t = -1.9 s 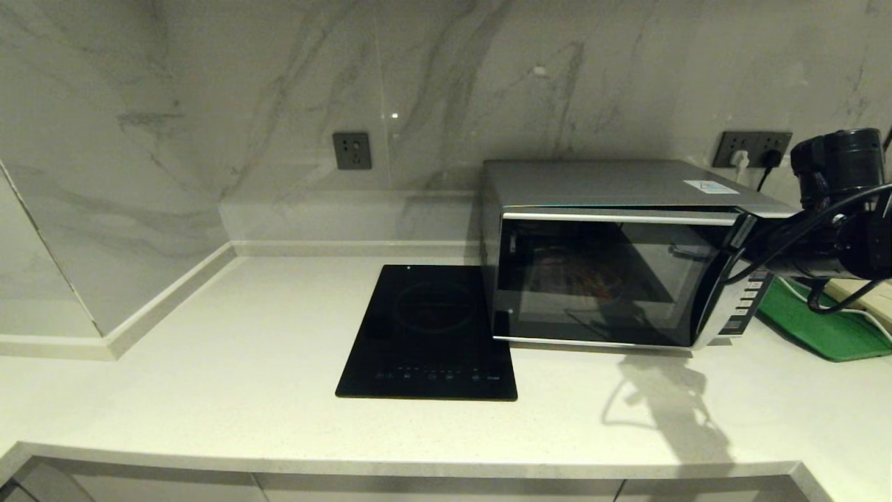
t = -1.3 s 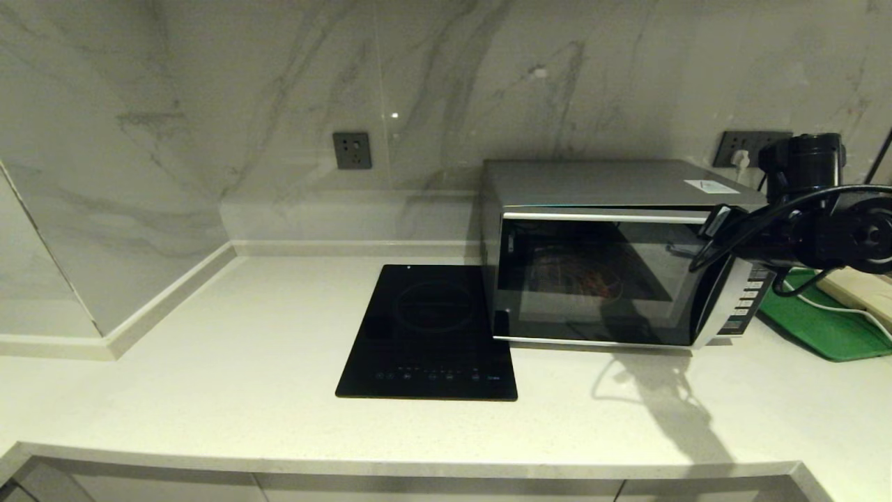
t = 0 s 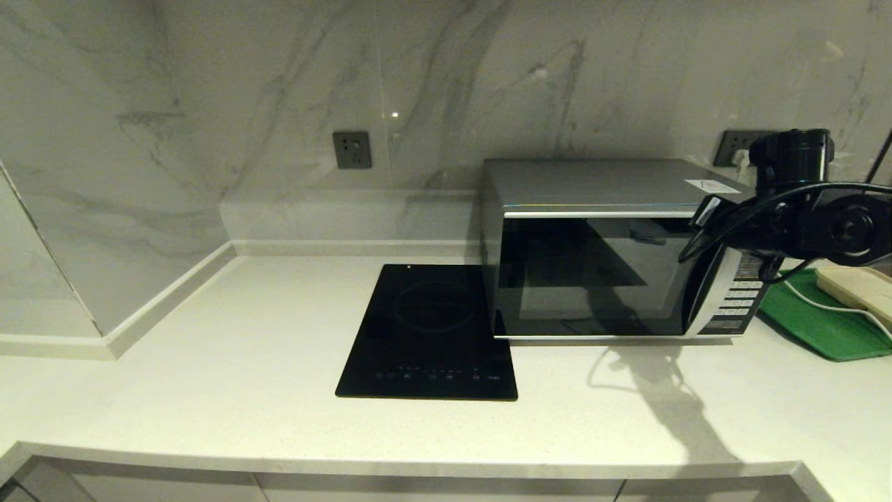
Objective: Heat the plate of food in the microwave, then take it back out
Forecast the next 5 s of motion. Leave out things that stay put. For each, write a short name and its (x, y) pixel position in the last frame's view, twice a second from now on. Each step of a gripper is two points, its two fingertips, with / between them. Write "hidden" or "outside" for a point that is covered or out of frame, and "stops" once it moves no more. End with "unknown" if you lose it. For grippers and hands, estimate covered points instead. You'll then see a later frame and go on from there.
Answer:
robot's right gripper: (712, 216)/(713, 216) (770, 226)/(772, 227) (888, 307)/(890, 309) (854, 376)/(856, 377) (805, 363)/(807, 364) (748, 354)/(749, 355) (740, 340)/(741, 341) (741, 319)/(742, 320) (735, 318)/(736, 319) stops

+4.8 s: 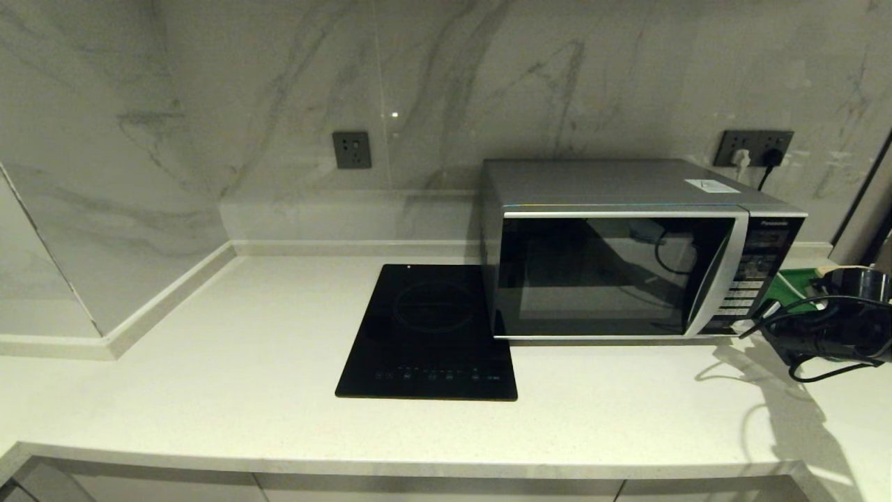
robot's right gripper: (734, 317)/(735, 318) (734, 319)/(734, 320) (734, 319)/(735, 320) (736, 325)/(736, 326) (760, 337)/(761, 338) (850, 314)/(852, 315) outside outside outside outside outside

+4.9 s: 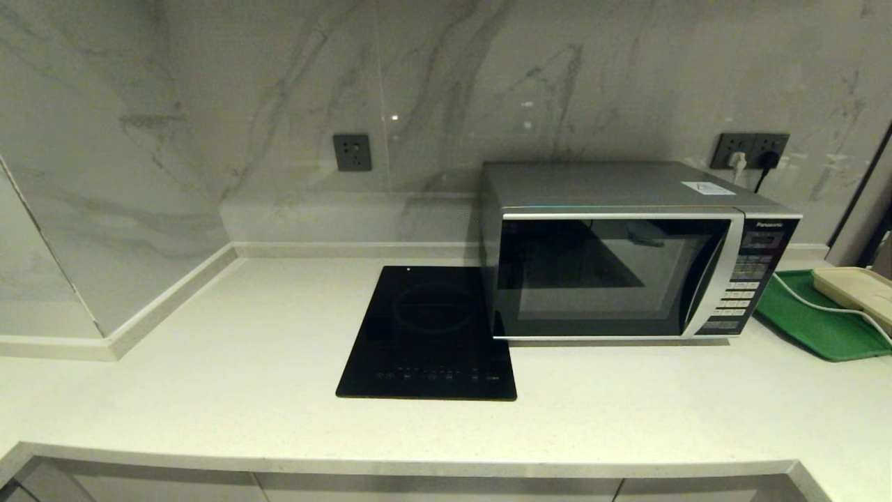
robot's right gripper: outside outside outside outside outside outside outside outside outside (777, 259)/(832, 268) (754, 300)/(827, 306)

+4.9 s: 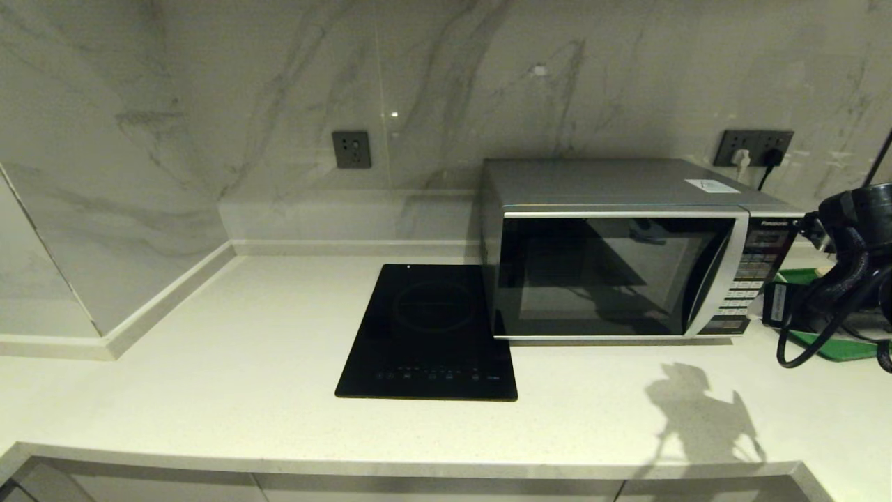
robot's right gripper: (757, 298)/(826, 307) (725, 276)/(798, 278) (699, 260)/(767, 264) (694, 267)/(761, 275) (710, 269)/(779, 280) (721, 264)/(789, 278) (728, 266)/(796, 284) (749, 273)/(824, 297) (719, 277)/(789, 294) (743, 278)/(769, 283) (791, 196)/(793, 197)

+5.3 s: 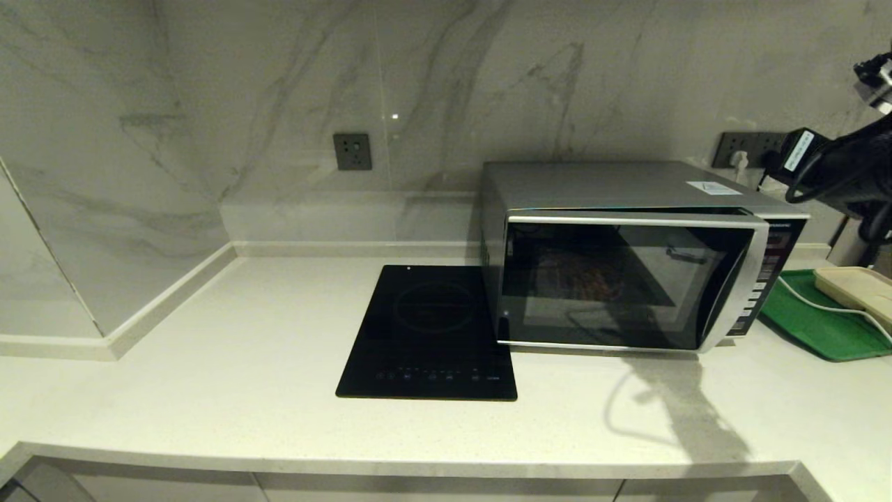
microwave door with dark glass and silver handle: (626, 283) (626, 283) (625, 283) (627, 284) (634, 294) (643, 310) (651, 324) (652, 335) (632, 348) (607, 360) (586, 368)
robot's right gripper: (769, 173)/(771, 174) (723, 182)/(725, 183) (715, 195)/(717, 196) (715, 205)/(717, 206) (750, 195)/(752, 196) (839, 201)/(841, 202) (833, 250)/(835, 251) (812, 275)/(814, 276) (760, 309)/(762, 309) (743, 340)/(745, 340) (706, 361)/(708, 361)

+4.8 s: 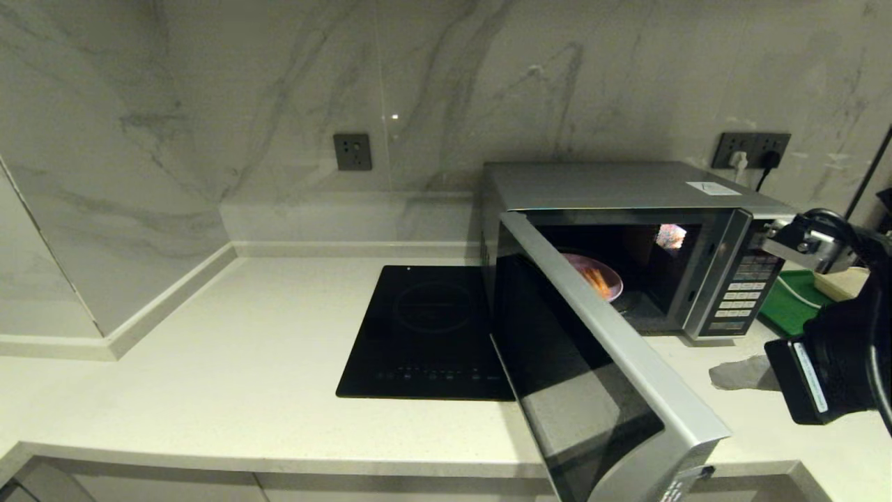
microwave door with dark glass and silver handle: (592, 368) (576, 369) (560, 370) (545, 371) stops
robot's right gripper: (720, 357)/(722, 356) (667, 348)/(669, 347) (645, 340)/(647, 339) (657, 318)/(659, 318) (686, 280)/(699, 288) (641, 280)/(682, 308) (617, 274)/(664, 303) (615, 284)/(661, 311) (613, 288)/(658, 315) (608, 287)/(652, 314) (605, 288)/(649, 315)

